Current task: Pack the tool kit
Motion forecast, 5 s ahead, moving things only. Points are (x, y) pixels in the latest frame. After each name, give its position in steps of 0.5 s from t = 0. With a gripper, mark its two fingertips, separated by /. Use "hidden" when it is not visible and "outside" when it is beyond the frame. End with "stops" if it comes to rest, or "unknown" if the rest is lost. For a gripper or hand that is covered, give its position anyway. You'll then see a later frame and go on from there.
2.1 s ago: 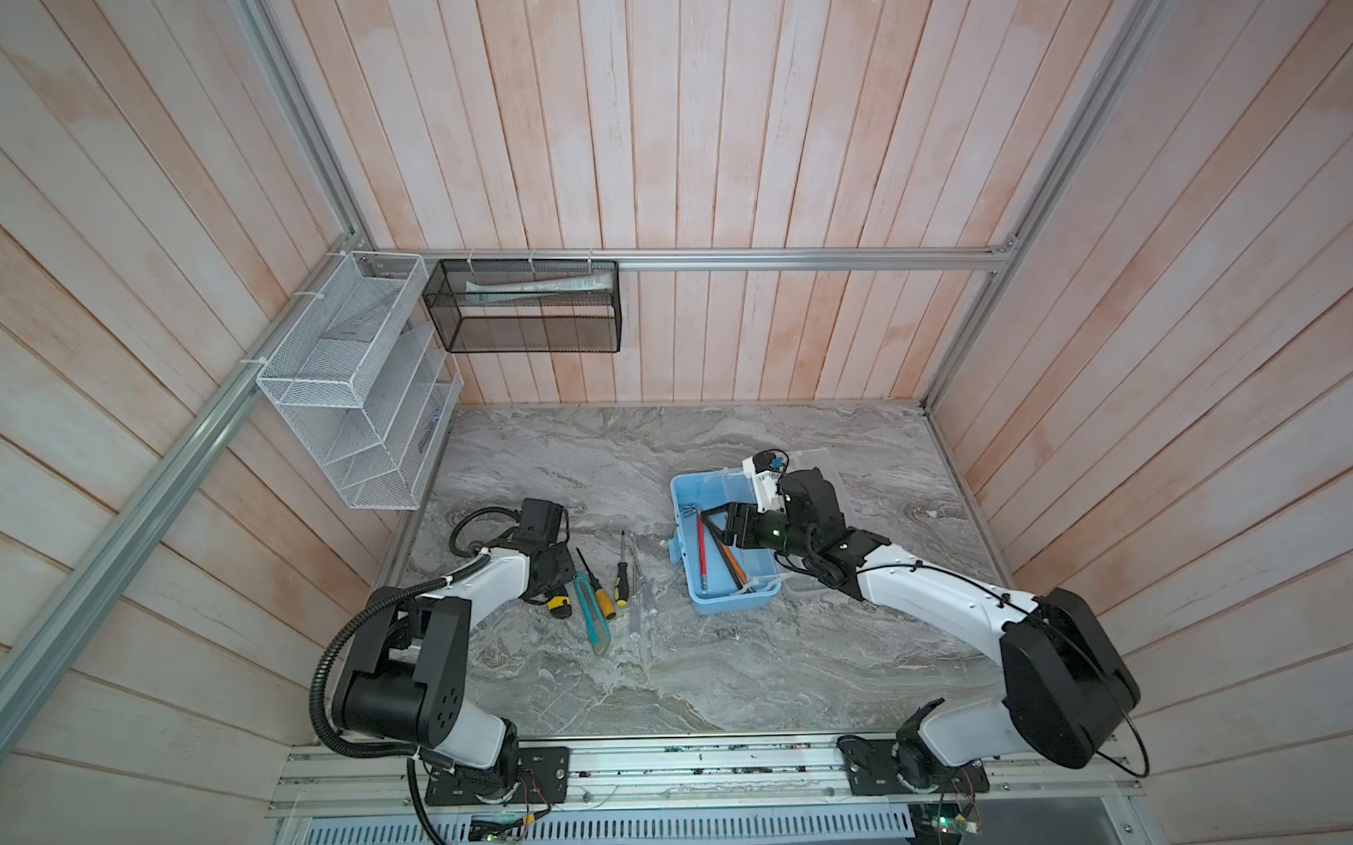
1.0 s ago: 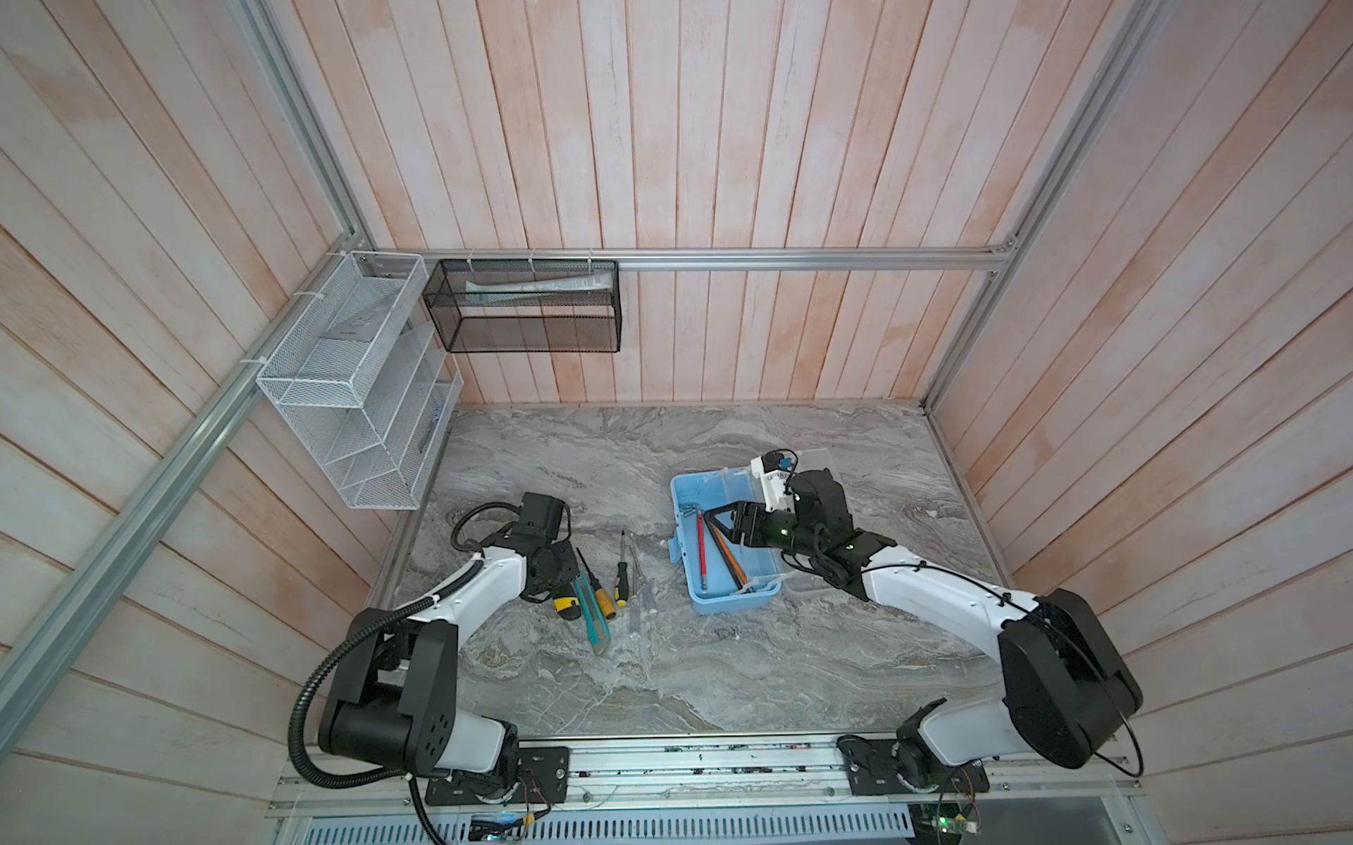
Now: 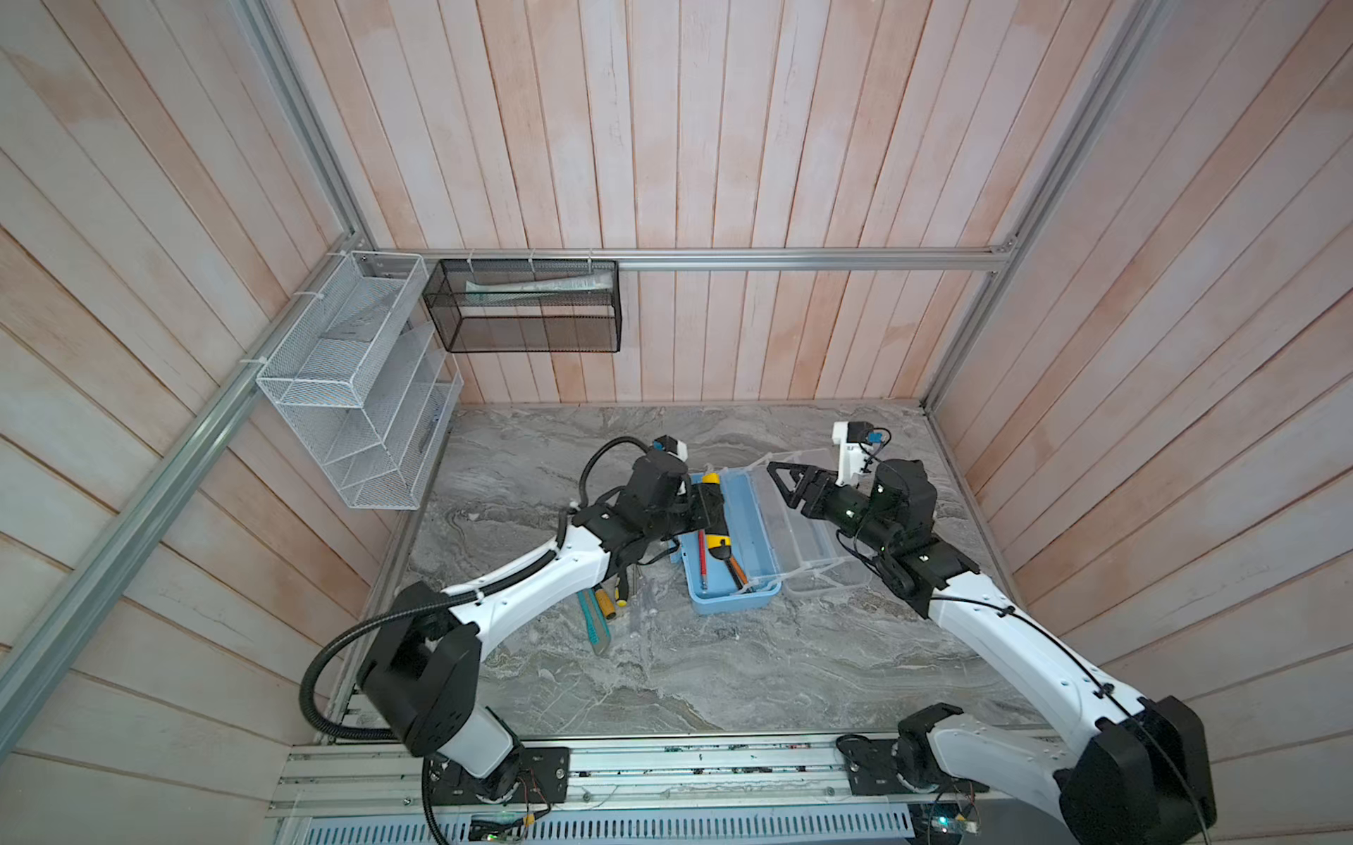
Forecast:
yellow and black utility knife: (715, 513) (754, 509) (771, 517) hidden hidden hidden hidden hidden hidden hidden hidden
robot's left gripper: (706, 503)/(720, 499) (750, 496)/(763, 492) (759, 504)/(778, 497) (722, 495)/(749, 488) (612, 565)/(647, 559) (573, 602)/(601, 593) stops
robot's right gripper: (770, 466)/(790, 470) (790, 471)/(810, 476) (789, 480)/(810, 486) (783, 486)/(804, 491) (717, 521)/(740, 518) (708, 526)/(728, 525) stops

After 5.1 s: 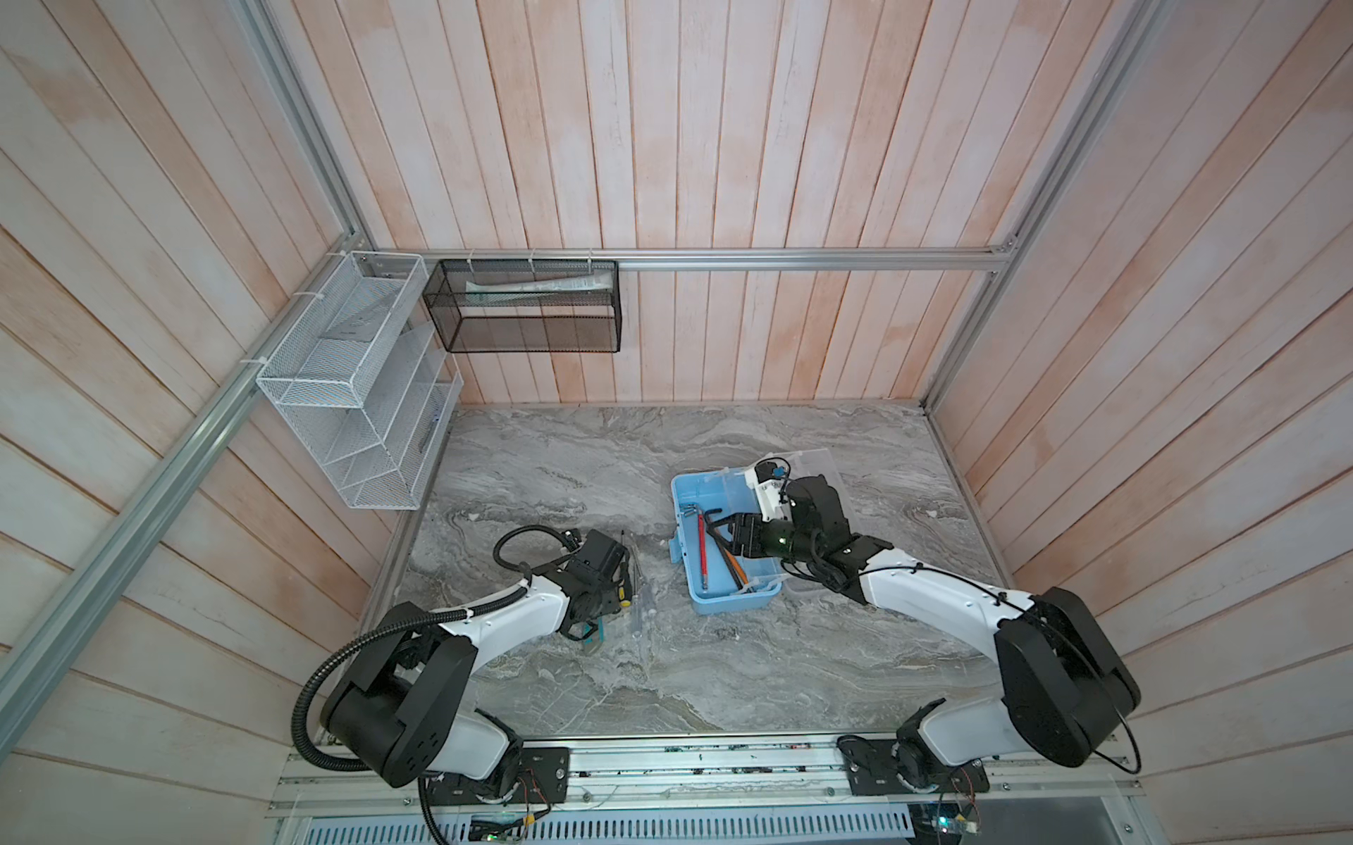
teal utility knife: (590, 613) (590, 613) (618, 569) (674, 547) (732, 526) (753, 520) (753, 522) hidden hidden hidden hidden
robot's left gripper: (582, 602)/(600, 597) (580, 602)/(594, 598) (605, 557)/(617, 553) (726, 493)/(738, 490) (750, 503)/(761, 499) (749, 506)/(765, 500) (713, 480)/(742, 477) (611, 532)/(645, 527) (580, 585)/(607, 577) (593, 594)/(610, 588) (596, 596)/(608, 593)
robot's right gripper: (708, 528)/(727, 528) (708, 529)/(726, 530) (716, 519)/(733, 521) (769, 479)/(785, 484) (781, 490)/(797, 496) (782, 494)/(798, 500) (760, 488)/(779, 490) (695, 520)/(720, 515) (677, 545)/(700, 540) stops

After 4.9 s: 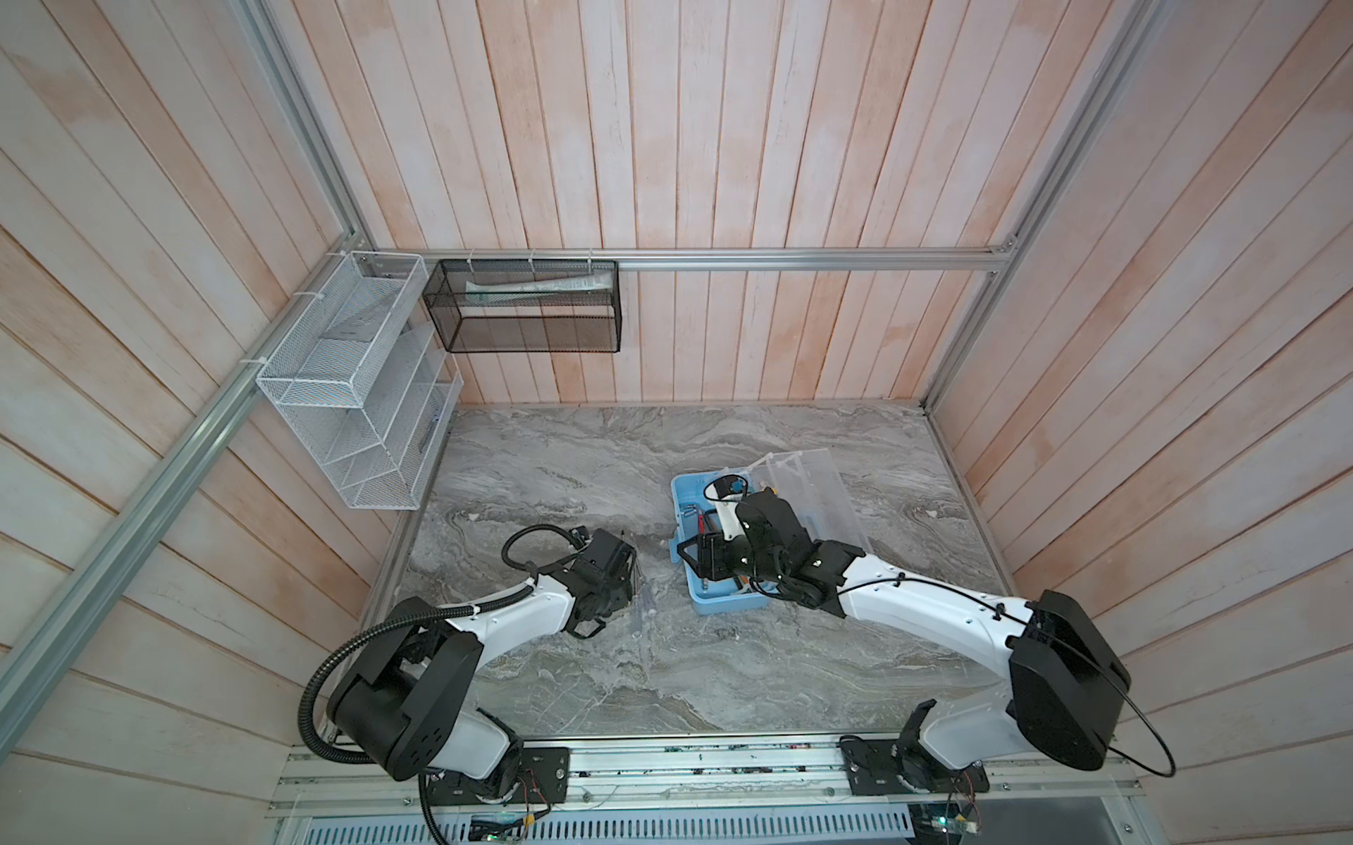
orange-handled screwdriver: hidden hidden hidden (739, 473) (794, 488) (800, 494) (803, 501) stops
robot's left gripper: (595, 597)/(608, 593) (596, 596)/(606, 593) (628, 525)/(637, 522) (746, 490)/(755, 487) (795, 505)/(802, 502) (801, 511)/(809, 507) (802, 513)/(812, 508) (800, 509)/(813, 504) (725, 496)/(752, 496) (652, 573)/(673, 573) (644, 578)/(661, 577)
robot's right gripper: (679, 548)/(701, 544) (678, 549)/(700, 544) (723, 504)/(744, 503) (813, 479)/(833, 486) (832, 489)/(851, 497) (832, 500)/(851, 508) (830, 502)/(850, 509) (826, 503)/(846, 511) (802, 500)/(821, 504) (752, 521)/(772, 522) (748, 519)/(767, 520)

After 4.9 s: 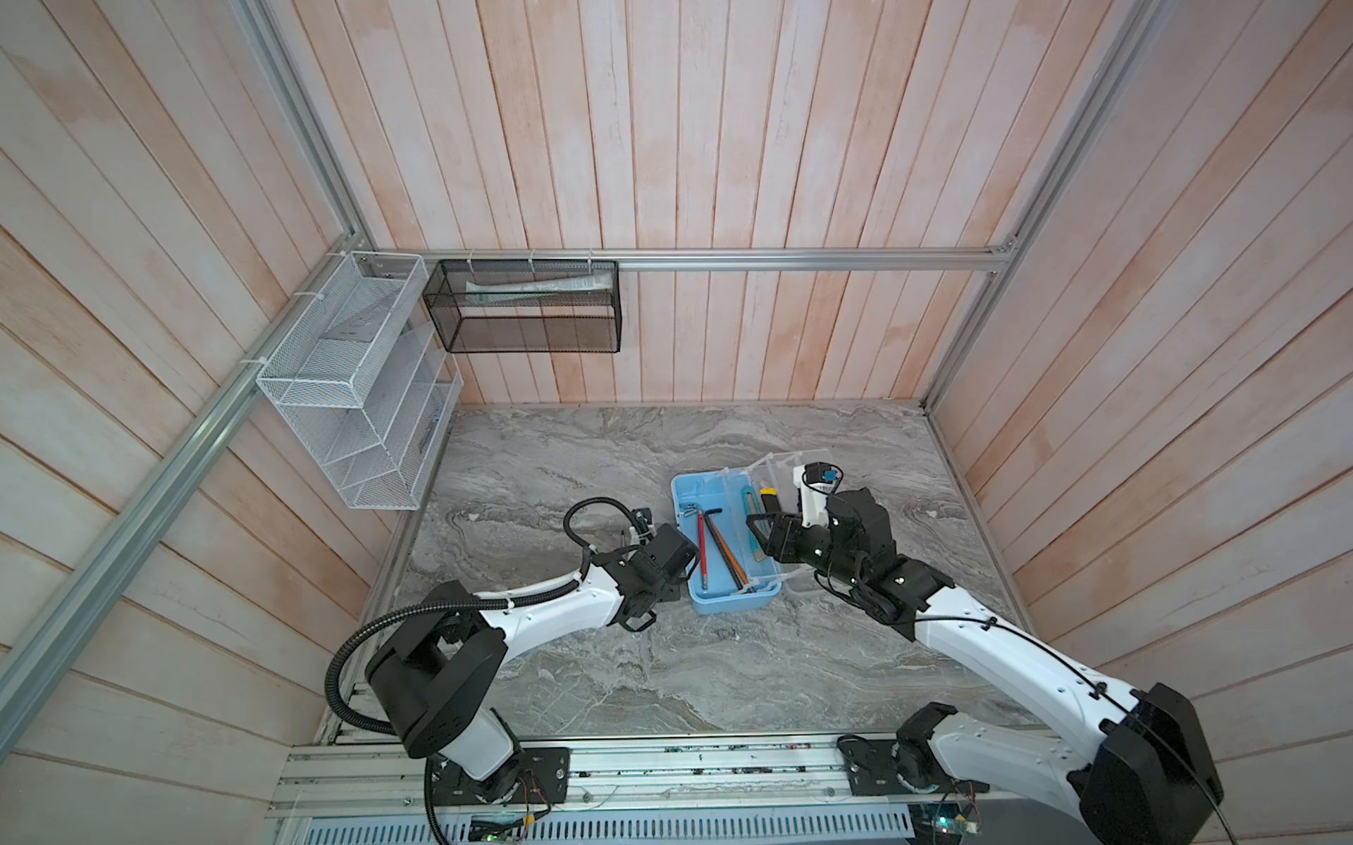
robot's left gripper: (644, 576)/(662, 575) (642, 585)/(657, 583) (641, 590)/(652, 589) (646, 588)/(653, 587) (649, 573)/(657, 572) (720, 500)/(728, 499) (788, 502)/(795, 501) (798, 506)/(805, 505) (797, 510)/(809, 508) (793, 509)/(806, 507) (718, 494)/(751, 495)
robot's right gripper: (748, 518)/(767, 520) (747, 520)/(766, 521) (749, 521)/(769, 523) (751, 525)/(770, 527) (755, 516)/(773, 518) (821, 475)/(840, 482) (840, 482)/(859, 489) (841, 491)/(859, 499) (839, 494)/(858, 503) (835, 496)/(854, 504) (783, 494)/(807, 497)

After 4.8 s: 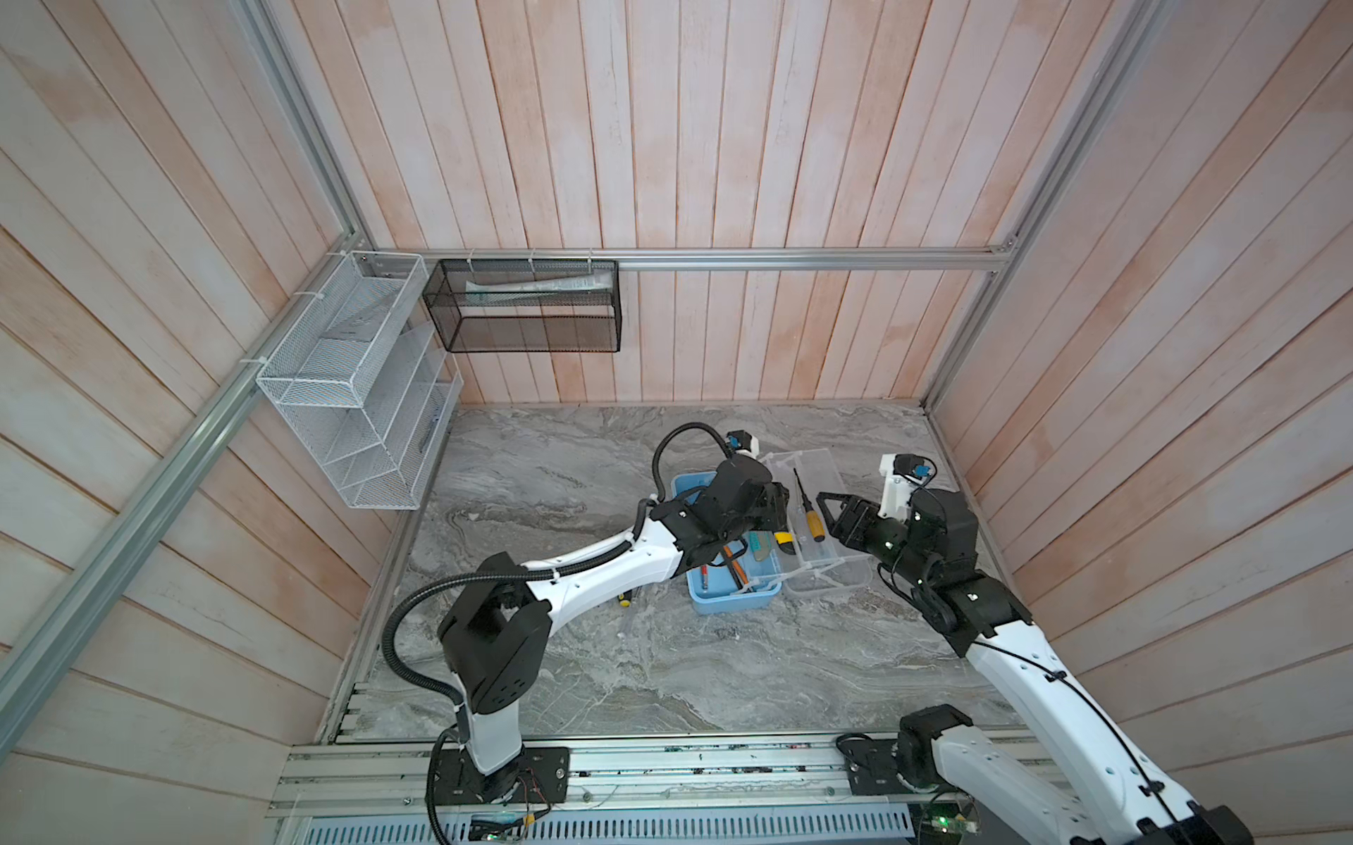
black and yellow screwdriver: (624, 572) hidden hidden hidden hidden hidden (708, 484) (749, 484) (811, 489) (826, 494) (828, 497)
robot's left gripper: (758, 495)/(786, 494) (646, 532)/(678, 531) (605, 568)/(633, 564) (612, 578)/(633, 576) (616, 581)/(631, 579) (616, 579)/(625, 578) (643, 520)/(653, 519) (748, 493)/(757, 492) (807, 505)/(815, 503) (822, 511)/(829, 508) (827, 505)/(834, 502)
robot's right gripper: (819, 496)/(840, 503) (728, 519)/(756, 515) (697, 540)/(723, 535) (696, 536)/(721, 531) (701, 536)/(726, 533) (713, 527)/(737, 525) (765, 485)/(788, 488) (824, 476)/(847, 483) (844, 483)/(867, 491) (850, 489)/(873, 497) (844, 499)/(866, 506)

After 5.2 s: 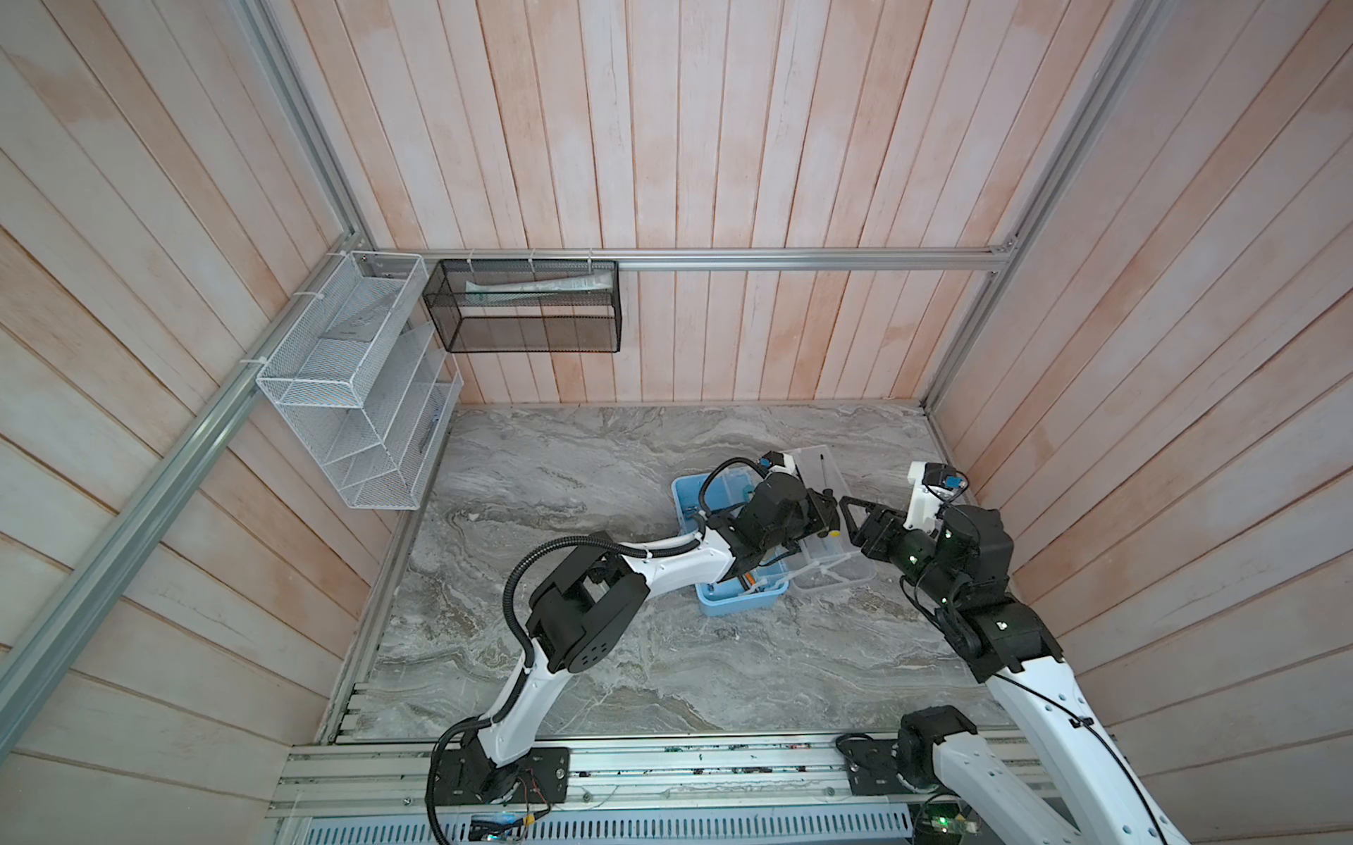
robot's left gripper: (828, 505)/(834, 502) (828, 506)/(835, 502) (829, 506)/(837, 502) (827, 503)/(838, 497) (813, 496)/(827, 490) (705, 492)/(732, 491) (643, 571)/(666, 572) (619, 603)/(637, 604) (623, 609)/(638, 610) stops
robot's right gripper: (844, 499)/(866, 507) (843, 499)/(866, 506) (841, 497)/(863, 505) (836, 496)/(861, 504) (835, 496)/(859, 504) (837, 494)/(863, 502) (812, 516)/(834, 521) stops

